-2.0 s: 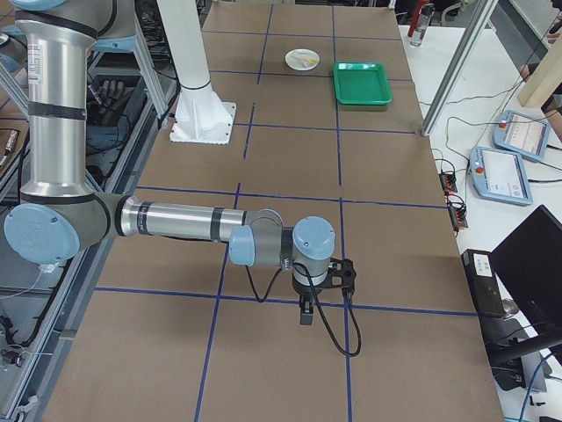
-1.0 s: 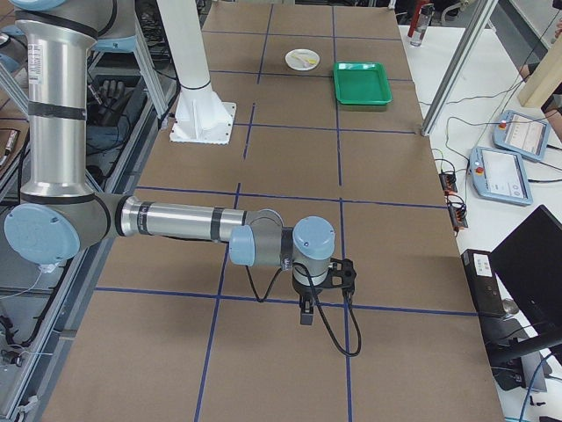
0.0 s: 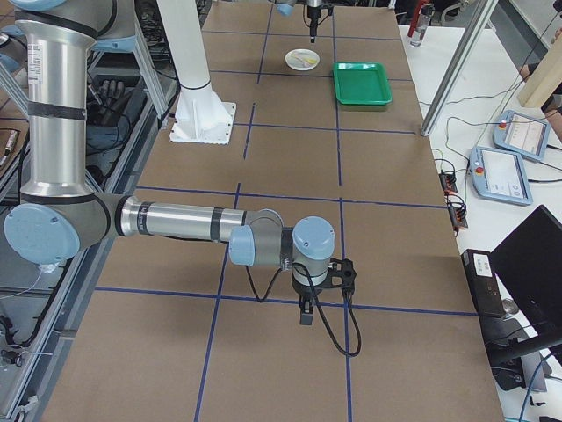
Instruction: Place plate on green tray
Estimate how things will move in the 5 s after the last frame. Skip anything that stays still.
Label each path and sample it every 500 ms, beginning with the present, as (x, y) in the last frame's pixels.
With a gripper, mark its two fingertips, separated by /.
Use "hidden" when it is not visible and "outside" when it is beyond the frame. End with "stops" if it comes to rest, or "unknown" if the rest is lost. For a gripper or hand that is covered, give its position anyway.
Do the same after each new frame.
white plate with yellow utensils: (302, 60) (302, 60) (302, 60) (302, 60) (302, 60) (301, 57) (300, 55) (309, 56) (331, 63) (352, 69) (364, 78)
right gripper: (313, 43)/(313, 40) (312, 50)/(312, 47) (311, 56)/(312, 52) (311, 56)/(312, 53) (311, 56)/(312, 54) (308, 52)/(309, 50) (305, 49)/(306, 47) (311, 49)/(311, 47) (328, 55)/(328, 54) (346, 62)/(346, 60) (356, 70)/(354, 69)

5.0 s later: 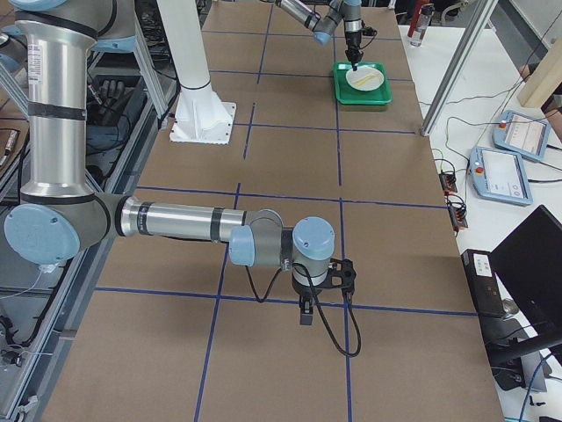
right gripper: (356, 70)/(354, 69) (353, 74)/(351, 72) (355, 66)/(350, 64) (357, 58)/(349, 57) (357, 40)/(351, 37) (355, 30)/(354, 25) outside outside outside outside outside

